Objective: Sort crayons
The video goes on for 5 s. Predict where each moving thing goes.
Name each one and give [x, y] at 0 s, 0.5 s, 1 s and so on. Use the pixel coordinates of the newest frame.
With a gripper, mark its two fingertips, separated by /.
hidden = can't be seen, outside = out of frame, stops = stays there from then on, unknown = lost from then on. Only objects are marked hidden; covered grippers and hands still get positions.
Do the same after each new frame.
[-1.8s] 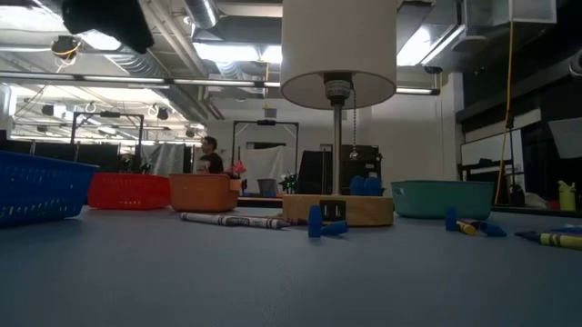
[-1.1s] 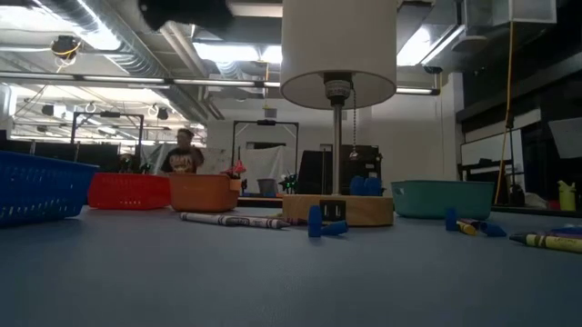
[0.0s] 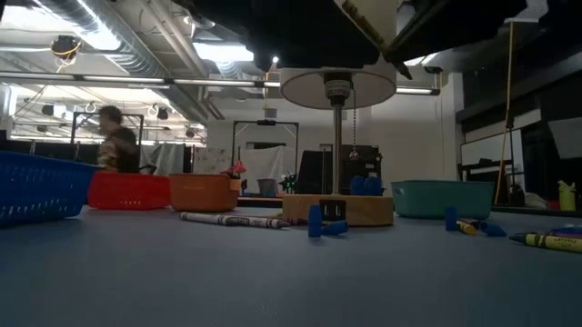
green crayon: [376, 39] [381, 39] [386, 38] [389, 38] [394, 41] [382, 35] hidden [146, 95] [135, 130] [144, 150] hidden
robot's left gripper: [367, 60]/[374, 55] [374, 43]/[382, 36] [381, 32]/[389, 22] [385, 20]/[393, 9] [387, 17]/[388, 16] [381, 14]/[382, 12] [265, 14]/[265, 13] [152, 86]/[152, 86] [137, 125]/[138, 126] [153, 135]/[154, 136] [150, 138]/[155, 142]
robot's right gripper: [388, 61]/[387, 61] [394, 57]/[392, 57] [392, 55]/[390, 56] [392, 55]/[390, 56] [393, 56]/[391, 56] [396, 53]/[385, 55] [444, 99]/[421, 101] [463, 104]/[442, 114] [497, 89]/[478, 110] outside/[565, 124] outside

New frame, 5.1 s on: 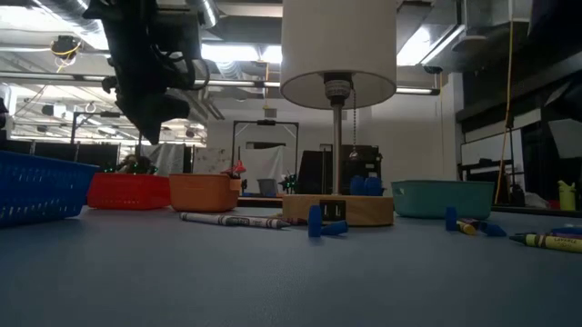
green crayon: [559, 243] [559, 243] [559, 243] [558, 245] [515, 203] [461, 149] hidden hidden hidden hidden hidden
robot's left gripper: [150, 139]/[155, 143] [153, 139]/[159, 143] [154, 139]/[159, 143] [161, 145]/[167, 147] [179, 143]/[182, 141] [191, 89]/[188, 77] outside outside outside outside outside
robot's right gripper: outside outside/[570, 214] outside/[572, 253] outside outside/[580, 258] [504, 203]/[501, 202] [333, 20]/[334, 23] outside outside outside outside

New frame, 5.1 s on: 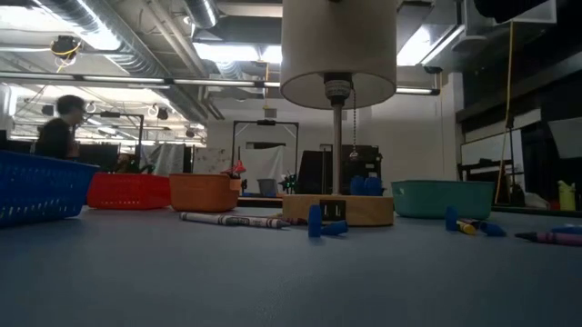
green crayon: hidden hidden hidden [181, 62] [152, 150] [150, 160] hidden hidden hidden hidden hidden
robot's left gripper: outside outside outside [209, 45]/[209, 44] [172, 145]/[172, 145] [166, 158]/[166, 158] [164, 138]/[164, 137] [156, 136]/[160, 136] stops
robot's right gripper: outside outside outside [446, 193]/[426, 208] [549, 197]/[501, 212] [547, 198]/[499, 213] [549, 199]/[501, 214] outside/[535, 131] [488, 142]/[477, 143] [486, 172]/[492, 168] [481, 201]/[489, 198]

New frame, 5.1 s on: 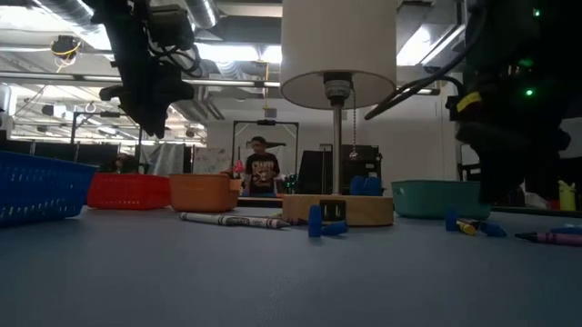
red-violet crayon: [475, 223] [475, 223] [475, 223] [475, 223] [480, 224] [502, 224] [502, 224] [493, 213] [466, 178] [443, 135] hidden
robot's left gripper: [155, 136]/[162, 137] [155, 136]/[162, 137] [155, 136]/[162, 137] [155, 136]/[162, 137] [155, 136]/[162, 137] [155, 136]/[162, 137] [155, 136]/[162, 137] [165, 134]/[171, 134] [175, 126]/[179, 124] [172, 56]/[167, 42] outside
robot's right gripper: [480, 204]/[489, 202] [463, 211]/[474, 210] [456, 212]/[467, 213] [457, 222]/[469, 222] [471, 226]/[481, 225] [484, 225]/[494, 223] [494, 229]/[497, 228] [499, 228]/[500, 228] [465, 182]/[465, 182] [402, 99]/[402, 100] outside

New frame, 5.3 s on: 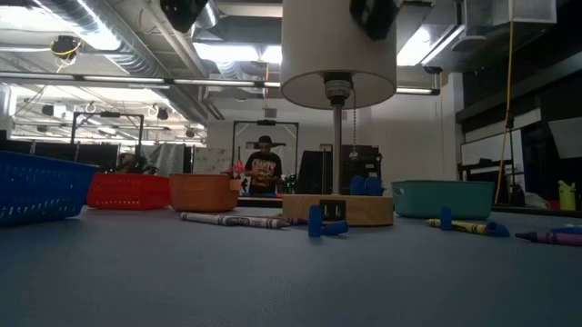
red-violet crayon: hidden hidden hidden hidden hidden hidden hidden hidden [262, 3] [254, 79] [234, 141]
robot's left gripper: outside outside outside outside outside outside outside outside outside [260, 51]/[260, 50] [241, 128]/[241, 128]
robot's right gripper: outside outside outside outside outside outside outside outside [342, 19]/[335, 41] [405, 70]/[394, 92] [485, 82]/[463, 106]

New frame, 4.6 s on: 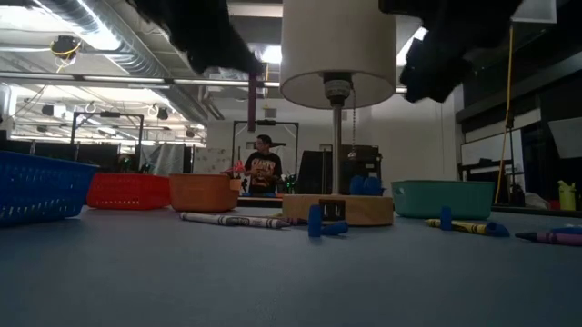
red-violet crayon: [252, 98] [229, 152] [227, 155] hidden hidden hidden hidden hidden hidden hidden hidden
purple crayon: [562, 239] [562, 239] [562, 239] [562, 239] [562, 239] [562, 239] [562, 239] [562, 239] [564, 240] [558, 239] [535, 182]
robot's left gripper: [261, 71]/[261, 70] [241, 130]/[241, 130] [231, 138]/[231, 138] [210, 149]/[212, 150] [208, 149]/[214, 150] [210, 149]/[215, 150] [209, 149]/[215, 150] [209, 149]/[215, 150] [210, 149]/[215, 150] [211, 150]/[217, 150] [221, 150]/[225, 146]
robot's right gripper: [415, 81]/[404, 102] [503, 78]/[476, 103] [549, 70]/[512, 92] [553, 131]/[527, 140] [561, 204]/[538, 201] [540, 203]/[527, 198] [548, 239]/[534, 231] [547, 255]/[534, 248] [539, 251]/[535, 249] [524, 246]/[522, 245] [496, 193]/[494, 192]

